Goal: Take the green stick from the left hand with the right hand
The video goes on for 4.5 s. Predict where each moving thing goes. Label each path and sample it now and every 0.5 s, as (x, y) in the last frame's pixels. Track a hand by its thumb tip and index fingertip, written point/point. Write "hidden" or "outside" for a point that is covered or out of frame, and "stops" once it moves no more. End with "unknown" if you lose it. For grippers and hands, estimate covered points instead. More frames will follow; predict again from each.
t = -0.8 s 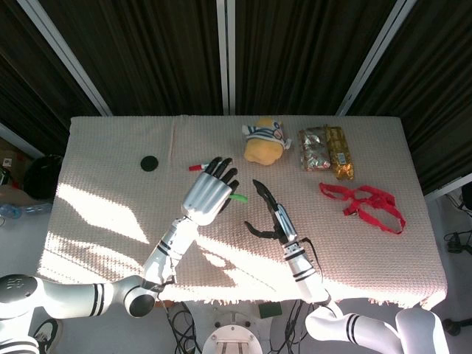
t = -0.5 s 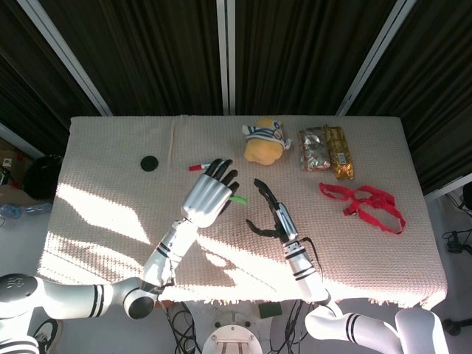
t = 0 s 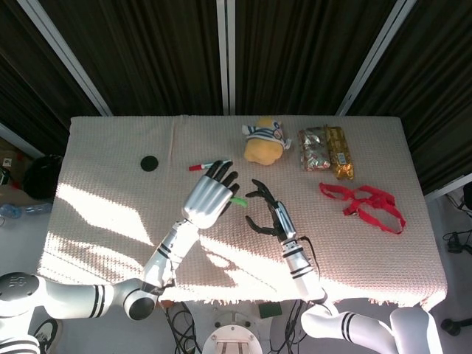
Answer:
green stick: (230, 199) (230, 201) (231, 203) (231, 203) (231, 203) (231, 204) (232, 206) (238, 207) (253, 205) (288, 200)
left robot hand: (230, 201)/(231, 195) (230, 203)/(231, 197) (231, 205)/(233, 199) (232, 206)/(234, 200) (232, 206)/(233, 200) (232, 206)/(233, 200) (232, 208)/(233, 202) (230, 209)/(230, 204) (223, 209)/(222, 204) (203, 206)/(200, 201)
right robot hand: (246, 217)/(246, 195) (247, 214)/(246, 200) (246, 211)/(245, 201) (246, 210)/(244, 202) (245, 211)/(243, 203) (245, 212)/(244, 204) (248, 210)/(247, 204) (254, 209)/(253, 202) (268, 206)/(267, 201) (301, 199)/(299, 195)

